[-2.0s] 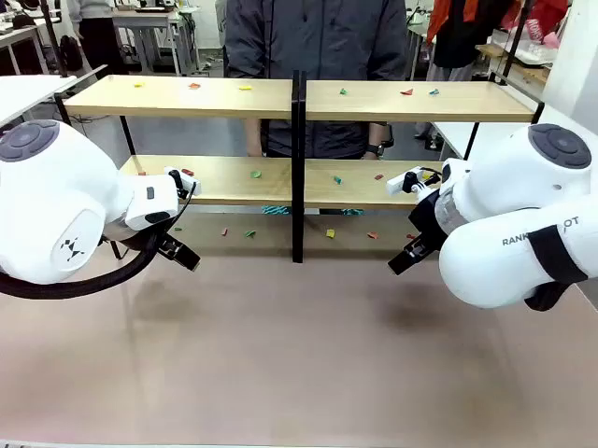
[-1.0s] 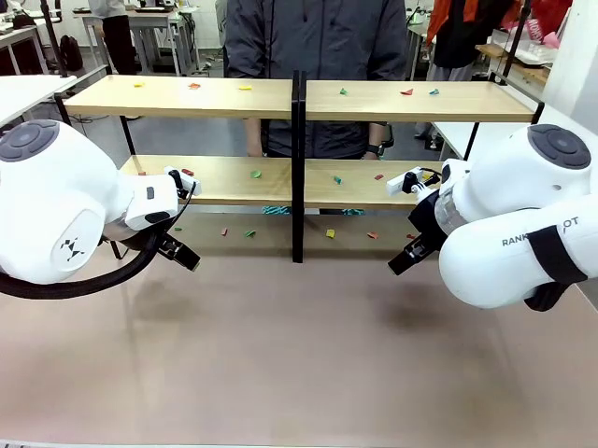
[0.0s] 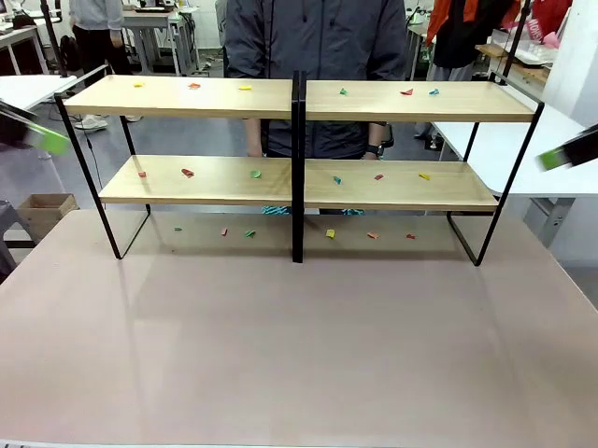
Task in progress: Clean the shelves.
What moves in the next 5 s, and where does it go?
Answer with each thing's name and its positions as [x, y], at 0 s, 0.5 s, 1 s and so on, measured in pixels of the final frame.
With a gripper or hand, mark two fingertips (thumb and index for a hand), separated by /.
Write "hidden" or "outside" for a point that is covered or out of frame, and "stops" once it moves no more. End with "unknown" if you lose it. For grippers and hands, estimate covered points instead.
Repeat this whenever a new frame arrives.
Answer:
turquoise microfiber duster: [336, 205] [336, 205] [327, 182] [324, 133] [308, 65] [329, 23] [353, 7] [376, 4] [420, 19] stops
hand on the right: [356, 172]/[358, 185] [355, 171]/[356, 184] [351, 152]/[348, 166] [352, 118]/[345, 135] [335, 63]/[329, 79] [327, 7]/[319, 20] [353, 0]/[346, 0] [364, 0]/[359, 4] [376, 16]/[402, 26] stops
robot's left gripper: [50, 143]/[21, 119] [30, 130]/[2, 106] outside [7, 74]/outside [10, 77]/outside [16, 82]/outside stops
robot's right gripper: [585, 138]/[543, 157] outside/[560, 148] outside/[579, 120] outside/[591, 95] outside outside outside outside outside outside outside

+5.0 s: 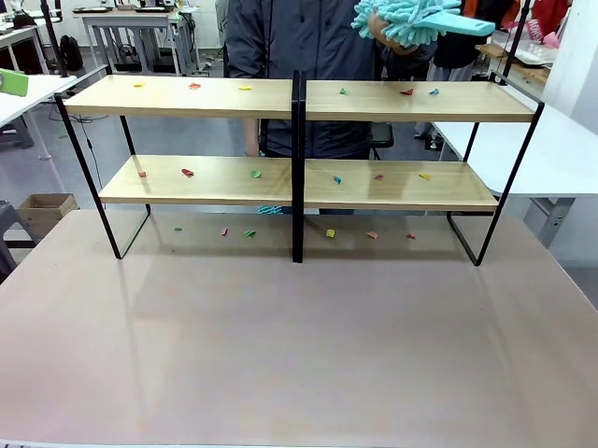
turquoise microfiber duster: [421, 21] [411, 14] [411, 17] [411, 17] [408, 15] [407, 10] [406, 1] hidden hidden hidden [486, 0]
turquoise microfiber duster: [275, 205] [275, 205] [275, 205] [275, 205] [276, 205] [280, 205] [285, 205] [295, 201] [311, 194] [327, 187] [344, 180]
hand on the left: [261, 175]/[256, 187] [261, 175]/[256, 187] [261, 175]/[256, 187] [261, 175]/[256, 187] [263, 175]/[258, 187] [269, 176]/[264, 187] [277, 184]/[272, 197] [283, 185]/[280, 199] [296, 175]/[295, 186] [309, 164]/[310, 174] [322, 154]/[326, 162]
hand on the right: [375, 14]/[402, 29] [369, 11]/[396, 24] [368, 14]/[396, 27] [368, 14]/[396, 27] [367, 15]/[395, 27] [361, 68]/[381, 86] [374, 166]/[378, 182] [385, 180]/[388, 192] [376, 176]/[378, 189] [366, 172]/[367, 185] [357, 169]/[356, 182]
robot's right gripper: outside [503, 29]/outside [434, 39]/outside [416, 15]/[413, 6] [418, 18]/[416, 11] [419, 19]/[416, 11] outside outside outside outside outside

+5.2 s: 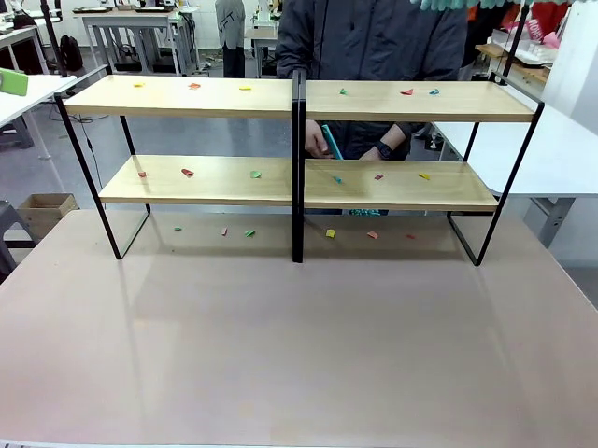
turquoise microfiber duster: [486, 0] [445, 83] [403, 167] [339, 210] [254, 197] [378, 247] [481, 239] [552, 212] [548, 187] [529, 186] [495, 201]
turquoise microfiber duster: [350, 177] [316, 145] [282, 113] [265, 104] [271, 127] [251, 132] [216, 133] [181, 133] [156, 134] [142, 133] [155, 128]
salmon paper scrap: [142, 174] [142, 174] [142, 174] [142, 174] [142, 174] [142, 174] [142, 174] [135, 174] [127, 195] [144, 227] [144, 227]
red paper scrap: [187, 173] [187, 173] [187, 173] [187, 173] hidden [187, 173] hidden hidden hidden hidden [129, 243]
green paper scrap: [256, 174] hidden hidden hidden hidden [231, 175] hidden hidden hidden hidden [121, 245]
hand on the left: [327, 149]/[332, 157] [295, 109]/[296, 117] [264, 69]/[260, 78] [251, 56]/[244, 65] [263, 78]/[256, 86] [253, 81]/[244, 90] [233, 84]/[221, 91] [212, 85]/[198, 91] [201, 84]/[186, 91] [201, 85]/[186, 91] [217, 89]/[203, 95]
hand on the right: [353, 167]/[352, 180] [361, 169]/[361, 182] [369, 171]/[370, 184] [374, 172]/[376, 185] outside [365, 175]/[367, 187] [364, 174]/[366, 186] [363, 173]/[365, 186] [362, 173]/[363, 186] [362, 173]/[363, 186] outside
robot's right gripper: outside outside [423, 247]/[418, 244] [398, 255]/[393, 254] [286, 221]/[280, 222] [460, 268]/[460, 267] outside outside outside outside [578, 223]/[577, 218]

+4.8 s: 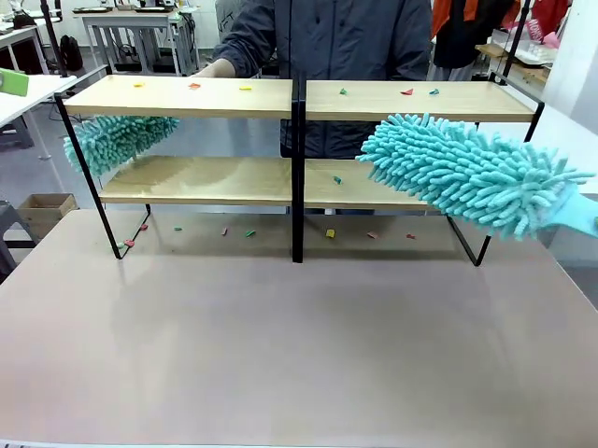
turquoise microfiber duster: [517, 189] [462, 218] [400, 272] [366, 292] [295, 273] [305, 256] [277, 262] [273, 257] [268, 253] [237, 254] [196, 253]
turquoise microfiber duster: [136, 131] [183, 125] [238, 132] [294, 189] [285, 199] [285, 199] [283, 195] [289, 106] [283, 41] [261, 49] [191, 51]
orange-red paper scrap: [194, 86] [194, 86] [194, 86] [194, 86] [194, 86] [194, 86] [194, 86] [194, 86] [194, 86] [194, 86] [165, 88]
pink paper scrap: [224, 231] [224, 231] [224, 231] [224, 231] [224, 231] [224, 231] [224, 231] [224, 231] [224, 231] [210, 231] hidden
hand on the left: [203, 85]/[188, 91] [240, 95]/[227, 101] [271, 123]/[263, 130] [295, 161]/[291, 171] [286, 174]/[281, 185] [282, 174]/[278, 185] [274, 167]/[268, 177] [262, 68]/[255, 77] [266, 27]/[258, 40] [257, 20]/[240, 27] [214, 24]/[198, 21]
hand on the right: outside outside [394, 179]/[396, 191] [406, 179]/[408, 191] outside outside outside outside [414, 185]/[417, 196] [406, 183]/[409, 194] outside
robot's right gripper: outside [538, 232]/[537, 229] [456, 295]/[452, 294] [414, 315]/[409, 315] [322, 299]/[316, 299] [325, 279]/[319, 279] [288, 288]/[282, 288] [284, 284]/[278, 283] [275, 279]/[269, 278] [242, 280]/[236, 280] [204, 280]/[198, 280]

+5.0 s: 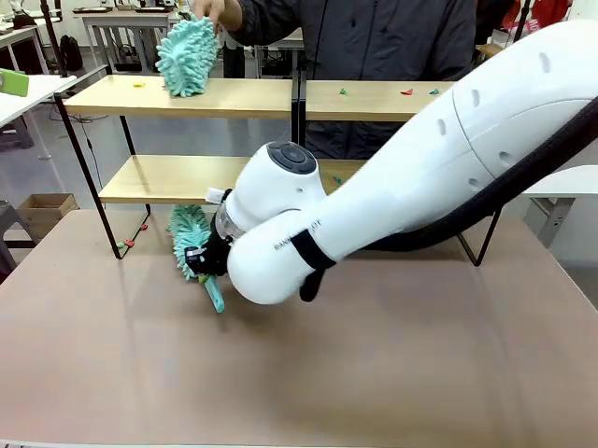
turquoise microfiber duster: [196, 253] [174, 251] [166, 259] [171, 267] [187, 287] [208, 271] [249, 261] [345, 249] [454, 235] [546, 207] [566, 123]
turquoise microfiber duster: [191, 51] [140, 51] [119, 50] [145, 41] [249, 51] [294, 189] [290, 199] [295, 199] [301, 197] [307, 183] [308, 115]
orange-red paper scrap: [165, 88] hidden [49, 230] hidden hidden hidden hidden hidden hidden hidden hidden
salmon paper scrap: [144, 227] [144, 227] hidden hidden hidden hidden [128, 259] stops
red paper scrap: [129, 243] [129, 243] [129, 243] [124, 245] hidden hidden [109, 260] stops
green paper scrap: [121, 245] [121, 245] [121, 245] [117, 247] [108, 251] hidden [108, 251] stops
small green paper scrap: [170, 229] hidden hidden hidden [92, 283] [89, 287] stops
pink paper scrap: hidden hidden hidden hidden [105, 308] [105, 327] stops
green paper scrap: hidden hidden hidden hidden hidden [120, 299] [125, 322] [126, 327] stops
hand on the left: [214, 24]/[198, 21] [181, 29]/[166, 19] [165, 35]/[152, 22] [178, 31]/[164, 20] [222, 58]/[214, 54] [282, 172]/[276, 183] [281, 192]/[276, 205] [286, 188]/[282, 200] [293, 177]/[288, 189] [299, 160]/[294, 170] [302, 113]/[296, 121]
robot's right gripper: [204, 280]/[198, 280] [183, 278]/[177, 278] [178, 288]/[172, 288] [192, 291]/[186, 292] [240, 307]/[236, 308] [271, 283]/[269, 283] [312, 282]/[310, 281] [332, 275]/[330, 274] [492, 250]/[493, 249] outside outside

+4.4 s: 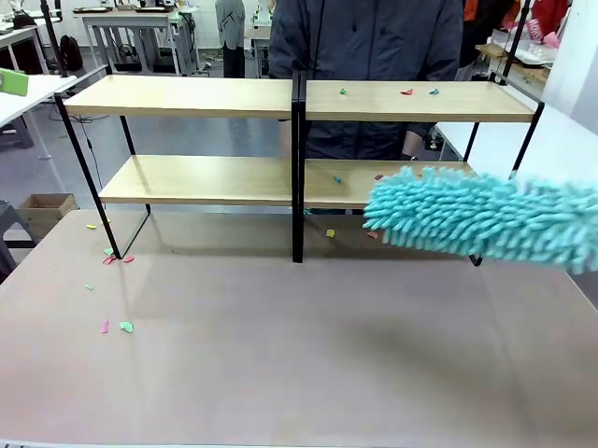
turquoise microfiber duster: [542, 224] [562, 140] [581, 55] [593, 7] [593, 7] [591, 29] [577, 180] [542, 270] [501, 245] [462, 205] [414, 196]
turquoise microfiber duster: [306, 196] [308, 129] [309, 61] [304, 49] [329, 60] [362, 67] [411, 68] [456, 68] [479, 68] [488, 60] [488, 32]
green paper scrap: [343, 91] [343, 91] [343, 91] [343, 91] [352, 92] [358, 92] hidden hidden hidden hidden hidden
blue paper scrap: [434, 91] [434, 91] [434, 91] [434, 91] [434, 91] [434, 91] hidden hidden hidden [509, 245] hidden
hand on the left: [298, 169]/[293, 180] [301, 123]/[296, 131] [305, 76]/[298, 82] [325, 26]/[316, 34] [345, 32]/[345, 38] [366, 36]/[373, 40] [396, 40]/[402, 46] [425, 47]/[431, 50] [439, 49]/[446, 48] [441, 49]/[446, 49] [405, 68]/[400, 81]
hand on the right: [395, 182]/[397, 194] [400, 181]/[402, 193] [405, 181]/[406, 193] [407, 180]/[409, 192] [409, 180]/[410, 192] [410, 180]/[412, 192] [413, 180]/[415, 192] [415, 179]/[417, 191] outside outside [415, 179]/[417, 192]
robot's right gripper: outside outside outside outside outside outside outside outside [531, 260]/[530, 261] [527, 233]/[524, 233] [452, 223]/[448, 223]

